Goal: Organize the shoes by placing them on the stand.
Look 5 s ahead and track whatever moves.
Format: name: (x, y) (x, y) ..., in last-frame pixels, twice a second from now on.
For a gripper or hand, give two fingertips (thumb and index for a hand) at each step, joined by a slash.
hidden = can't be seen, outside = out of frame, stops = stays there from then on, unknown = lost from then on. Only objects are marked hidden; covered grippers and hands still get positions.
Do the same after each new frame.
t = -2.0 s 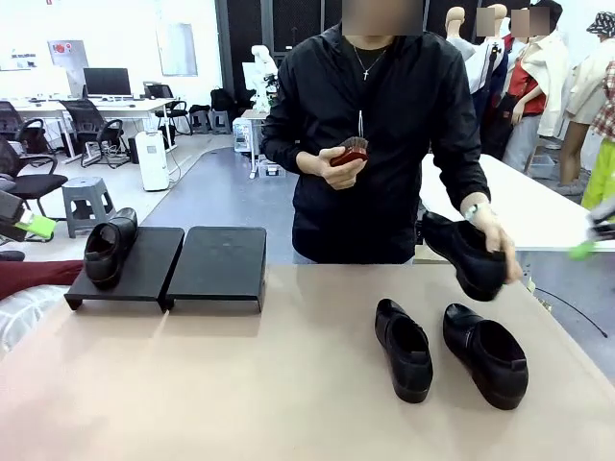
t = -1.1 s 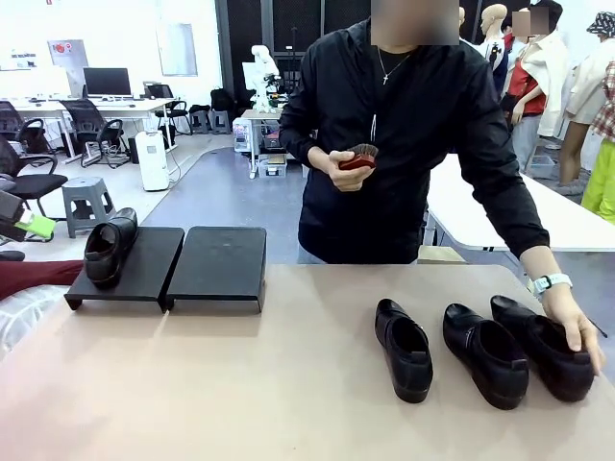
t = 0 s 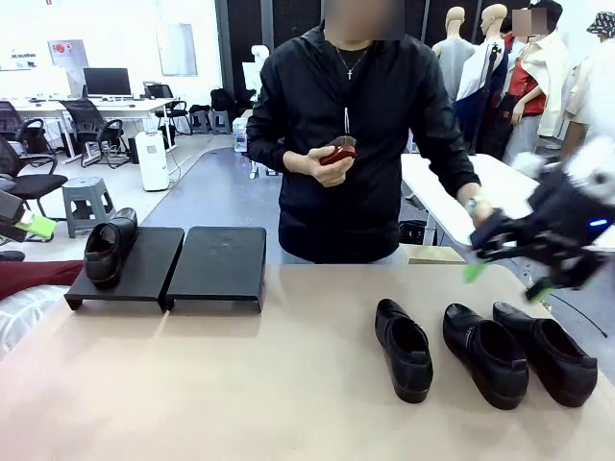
black leather shoe with buckle strap: (405, 350) (405, 350) (405, 350) (405, 350) (405, 350) (405, 350) (406, 350) (408, 352) (350, 369) (283, 383) (264, 384)
red-brown shoe brush: (338, 153) (317, 156) hidden hidden hidden hidden hidden hidden hidden hidden hidden
hand on the left: (334, 149)/(353, 158) (313, 153)/(332, 160) (276, 243)/(273, 258) (265, 262)/(258, 278) (260, 264)/(254, 279) (265, 264)/(259, 279) (288, 264)/(282, 279) (298, 263)/(292, 278) (284, 263)/(278, 279) (274, 263)/(268, 279) (278, 263)/(272, 279)
hand on the right: (478, 236)/(490, 254) (379, 268)/(384, 284) (372, 266)/(378, 283) (367, 266)/(373, 283) (361, 267)/(367, 284) outside outside outside outside outside (388, 267)/(394, 283)
robot's right gripper: (516, 302)/(458, 279) (464, 304)/(410, 287) (435, 329)/(384, 320) (414, 349)/(368, 343) (408, 348)/(364, 344) (393, 347)/(370, 346) (388, 345)/(386, 345) (398, 339)/(396, 339) (325, 372)/(322, 371) (256, 366)/(254, 366) (245, 370)/(242, 369)

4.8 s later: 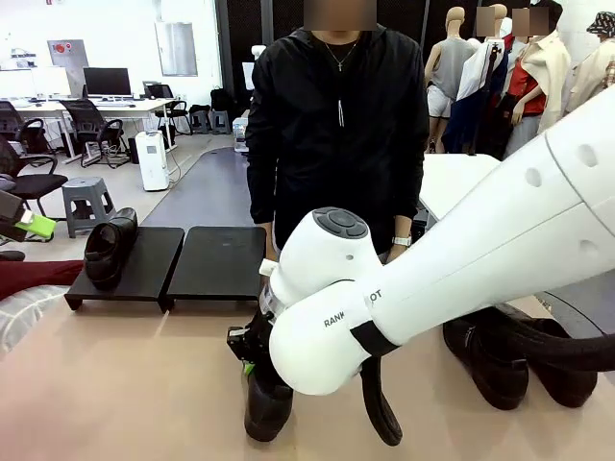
black leather shoe with buckle strap: (270, 382) (254, 386) stops
robot's left gripper: (50, 230)/(27, 233) (50, 230)/(27, 233) (50, 230)/(27, 233) (50, 229)/(26, 233) (50, 229)/(26, 233) (50, 229)/(26, 233) (50, 229)/(26, 233) (83, 248)/(60, 249) (229, 370)/(194, 354) (240, 371)/(204, 353) (239, 360)/(189, 369)
robot's right gripper: (249, 370)/(247, 369) (243, 374)/(226, 369) (298, 333)/(261, 313) (527, 324)/(478, 292) outside outside stops

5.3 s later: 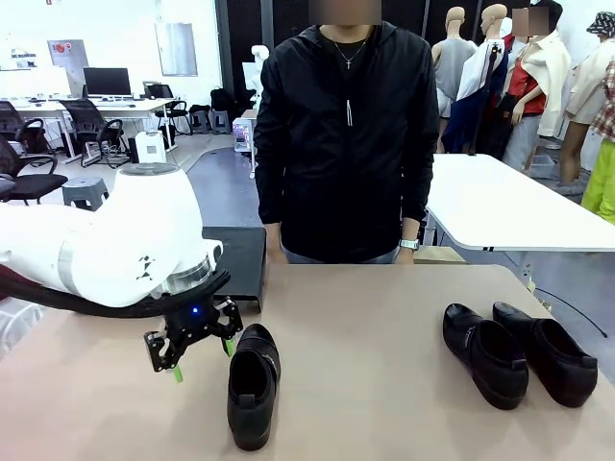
black leather shoe with buckle strap: (254, 386) (254, 386) (254, 386) (254, 386) (254, 386) (253, 386) (250, 380) (242, 342) (210, 279) (192, 266) (166, 253)
robot's left gripper: (230, 353)/(183, 375) (245, 362)/(198, 380) (242, 366)/(194, 382) (248, 382)/(202, 395) (247, 383)/(211, 392) (238, 385)/(226, 388) (232, 383)/(229, 383) (223, 346)/(220, 345) (169, 266)/(166, 266) (183, 276)/(180, 276) (173, 267)/(170, 267)

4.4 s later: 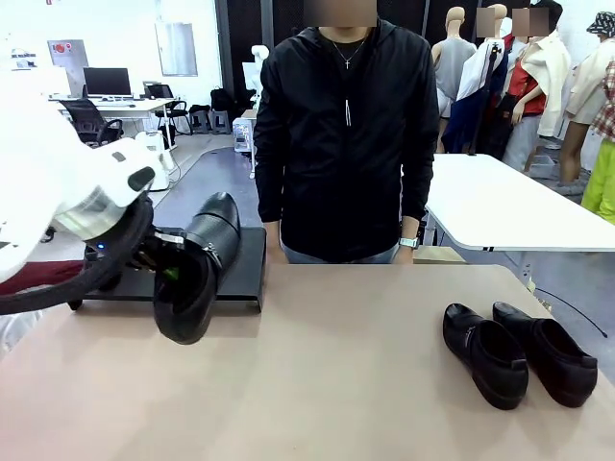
black leather shoe with buckle strap: (197, 268) (171, 256) (146, 244) (131, 237) (132, 238) (139, 235) (147, 242) (148, 250) stops
robot's left gripper: (178, 273)/(176, 274) (181, 273)/(178, 273) (104, 247)/(102, 247) (126, 234)/(124, 234) (115, 245)/(113, 245) (125, 240)/(123, 240) (129, 243)/(127, 243) (142, 239)/(125, 241) (147, 226)/(114, 229) (156, 235)/(132, 235) (90, 283)/(77, 275)

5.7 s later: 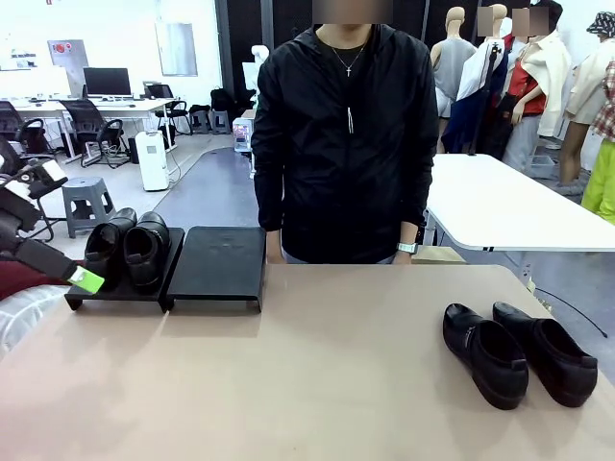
robot's right gripper: outside outside outside/(557, 288) outside/(552, 299) (574, 315)/(515, 320) (555, 342)/(502, 348) (543, 349)/(491, 350) (534, 355)/(484, 354) (538, 354)/(487, 350) (535, 358)/(485, 350) (517, 358)/(491, 353)

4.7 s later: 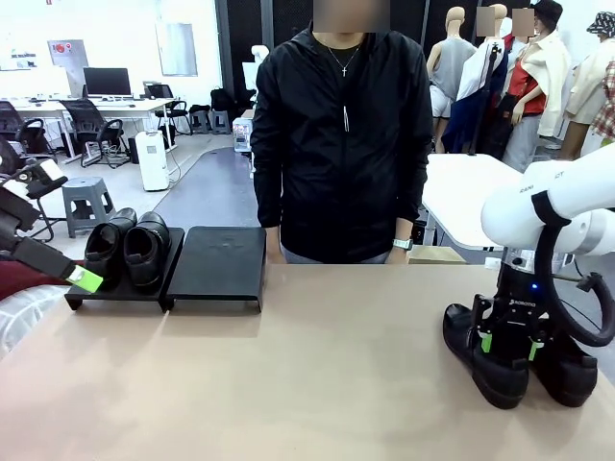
black leather shoe with strap: (486, 355) (482, 354) (479, 353) (479, 331) (374, 345) (291, 355) (268, 374) (270, 378) (272, 382) stops
robot's right gripper: (527, 358)/(486, 350) (513, 358)/(497, 355) (506, 357)/(505, 357) (503, 335)/(501, 335) (395, 349)/(393, 349) (305, 352)/(303, 352) (287, 377)/(286, 376) (300, 383)/(285, 377) (442, 315)/(404, 295) (595, 314)/(551, 286) (602, 335)/(581, 318)

